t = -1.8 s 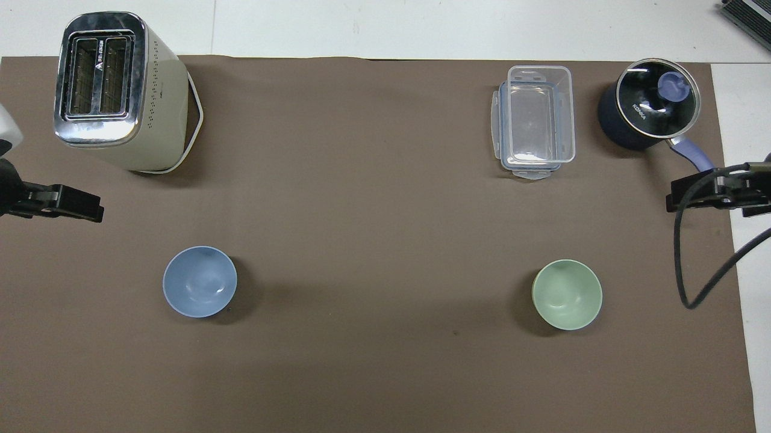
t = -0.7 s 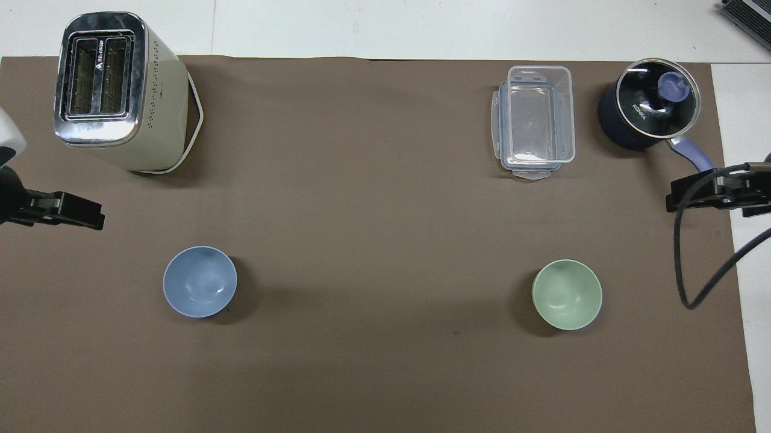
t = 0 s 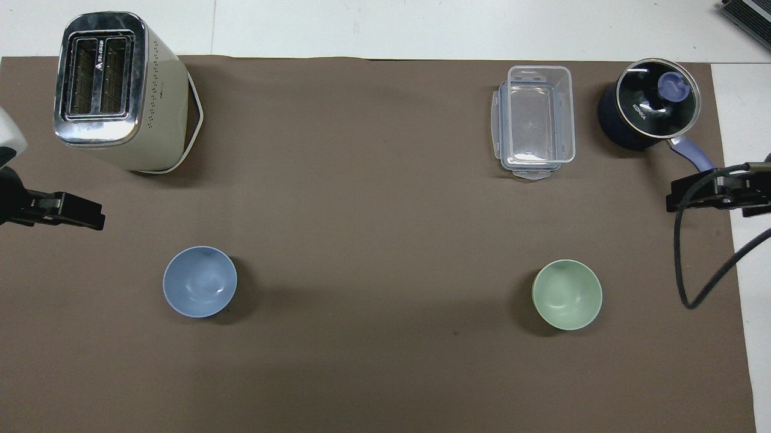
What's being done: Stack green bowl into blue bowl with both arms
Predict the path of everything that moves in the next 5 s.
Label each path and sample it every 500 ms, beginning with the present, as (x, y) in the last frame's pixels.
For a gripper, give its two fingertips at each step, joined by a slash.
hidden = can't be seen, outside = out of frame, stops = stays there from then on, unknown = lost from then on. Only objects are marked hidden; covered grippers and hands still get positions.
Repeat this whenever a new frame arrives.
blue bowl: (200, 281) (200, 281) (200, 281) (200, 281) (200, 281) (200, 281) (199, 281) (197, 273) (207, 257) (229, 252) (268, 256)
robot's left gripper: (96, 220)/(31, 218) (100, 224)/(36, 221) (96, 228)/(36, 226) (92, 236)/(36, 232) (116, 246)/(66, 242) (159, 255)/(115, 252) (192, 264)/(154, 261) (174, 260)/(170, 260) (159, 246)/(156, 245) (206, 248)/(204, 248) (228, 250)/(225, 250)

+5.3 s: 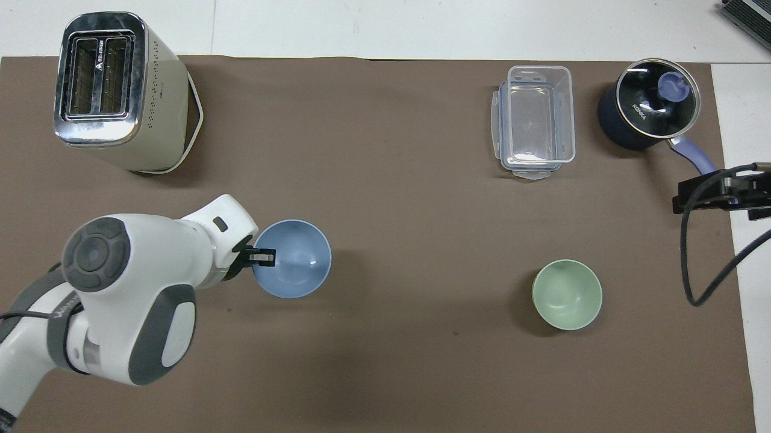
blue bowl: (292, 259) (341, 281) (348, 301) stops
robot's left gripper: (261, 253)/(259, 253) (312, 273)/(310, 273) (327, 286)/(308, 283) (272, 235)/(225, 234) (173, 214)/(121, 210) (106, 203)/(43, 197) stops
robot's right gripper: (751, 211)/(679, 205) (751, 211)/(679, 205) (751, 211)/(679, 205) (751, 211)/(679, 206) (740, 217)/(671, 211) (710, 241)/(646, 236) (667, 254)/(612, 251) (627, 279)/(580, 275) (611, 291)/(567, 287) (614, 294)/(577, 291) (602, 295)/(585, 294)

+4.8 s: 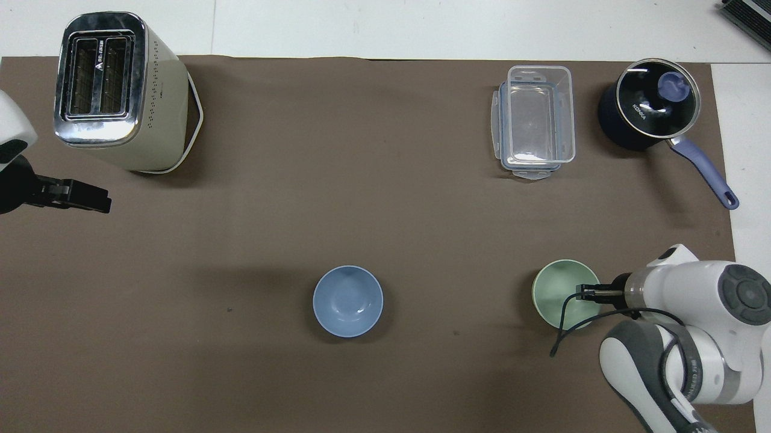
green bowl: (567, 295) (564, 296) (549, 294) (451, 293) (390, 301) (364, 302) (346, 302) stops
robot's right gripper: (606, 294)/(582, 293) (594, 297)/(591, 296) (585, 295)/(583, 295) (491, 296)/(488, 296) (428, 305)/(426, 305) (382, 309)/(380, 309) (383, 305)/(381, 305) (386, 304)/(382, 304) (416, 293)/(376, 287) (559, 247)/(504, 239) (669, 200)/(603, 189)

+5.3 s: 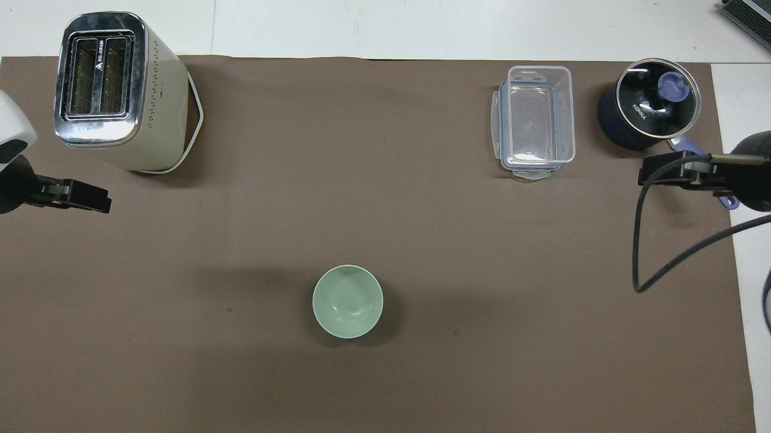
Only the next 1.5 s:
robot's right gripper: (718, 186)/(647, 176) (738, 175)/(664, 168) (734, 191)/(661, 183) (733, 210)/(659, 203)

